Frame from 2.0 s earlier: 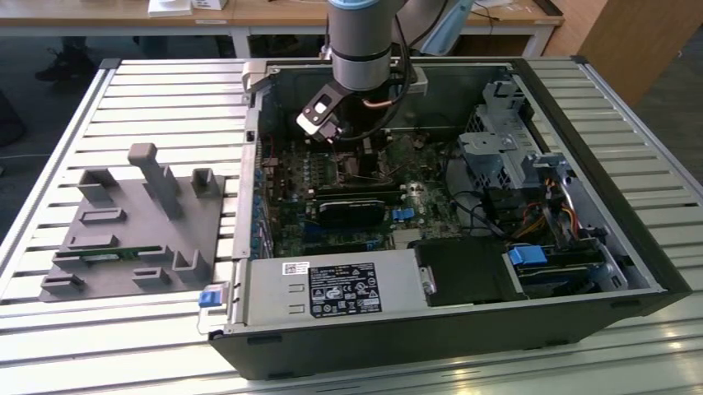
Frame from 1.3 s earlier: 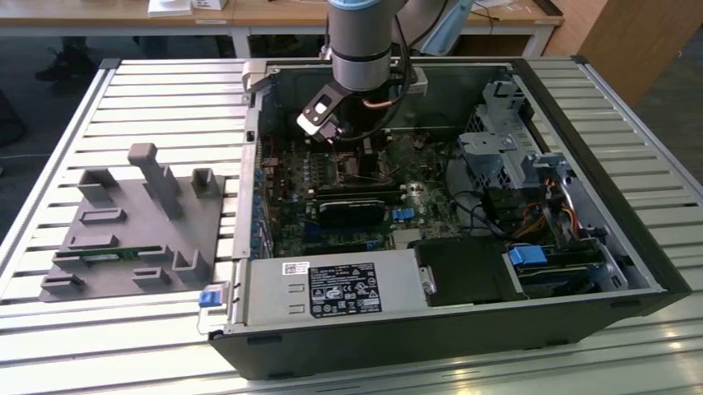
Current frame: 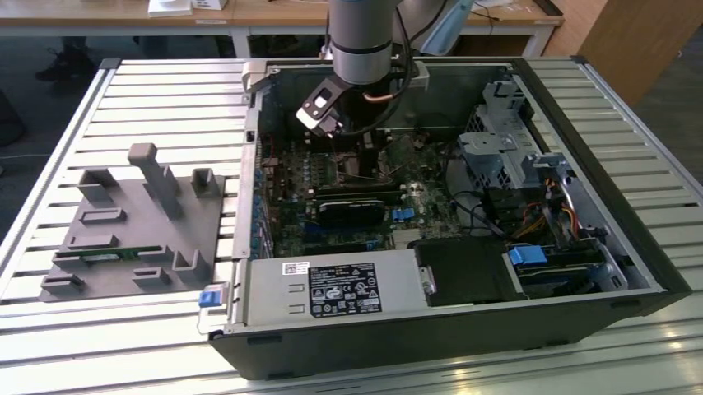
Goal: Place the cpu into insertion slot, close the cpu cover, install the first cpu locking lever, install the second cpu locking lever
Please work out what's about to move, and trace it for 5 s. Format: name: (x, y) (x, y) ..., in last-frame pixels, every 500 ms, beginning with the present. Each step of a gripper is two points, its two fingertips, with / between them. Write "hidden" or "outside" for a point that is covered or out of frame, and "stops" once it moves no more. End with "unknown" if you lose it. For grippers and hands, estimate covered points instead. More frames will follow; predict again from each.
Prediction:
gripper: (366, 180)/(362, 159) (366, 179)/(362, 157) (366, 176)/(362, 158) (365, 172)/(363, 162) (364, 167)/(364, 166) stops

